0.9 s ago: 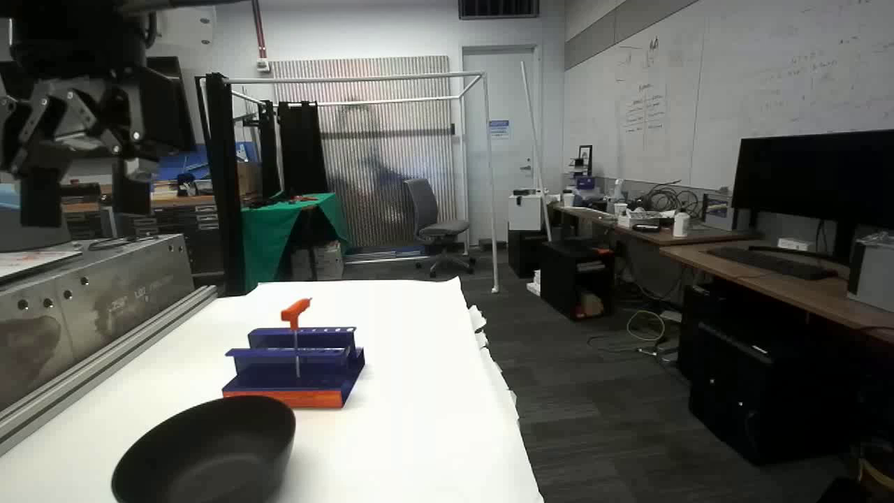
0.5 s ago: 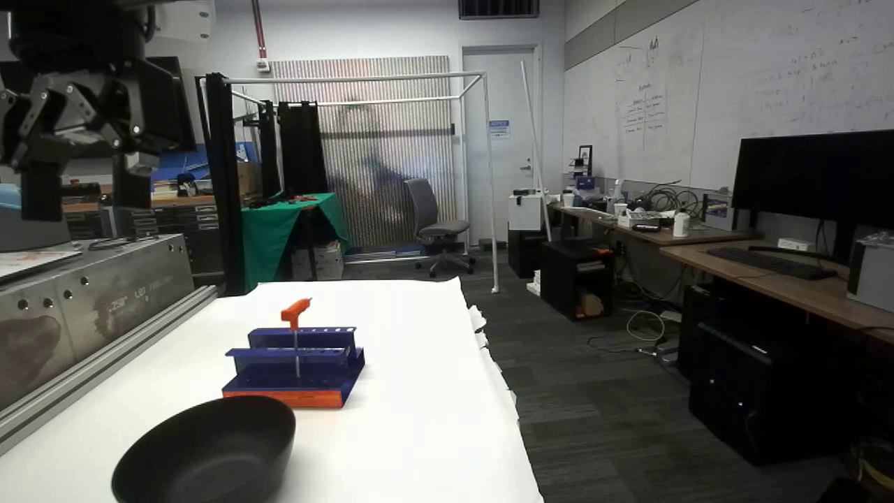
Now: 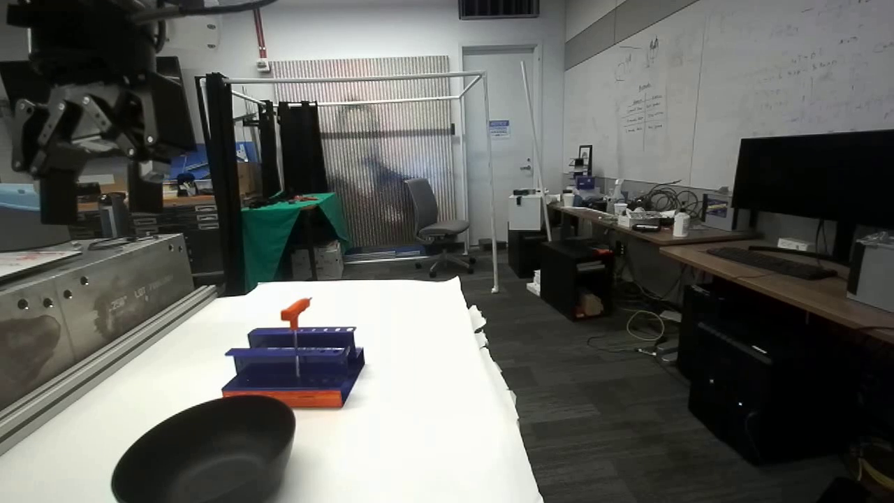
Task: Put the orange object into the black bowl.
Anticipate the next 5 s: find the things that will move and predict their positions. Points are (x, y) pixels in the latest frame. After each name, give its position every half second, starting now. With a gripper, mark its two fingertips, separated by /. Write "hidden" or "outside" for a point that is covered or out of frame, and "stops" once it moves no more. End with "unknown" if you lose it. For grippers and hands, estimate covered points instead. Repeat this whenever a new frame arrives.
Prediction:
orange T-handle hex key: (295, 335) (295, 335) (295, 335) (294, 335) (291, 335) (288, 335) (242, 285) (200, 282) (180, 346) (188, 398) (253, 426)
gripper: (147, 213)/(67, 225) (212, 246)/(153, 253) (283, 268)/(237, 272) (307, 289)/(264, 289) (307, 312)/(273, 311) (299, 317)/(290, 316) (282, 264)/(272, 264) (206, 233)/(196, 233) (207, 327)/(199, 326) (217, 378)/(209, 375) (228, 417)/(209, 410)

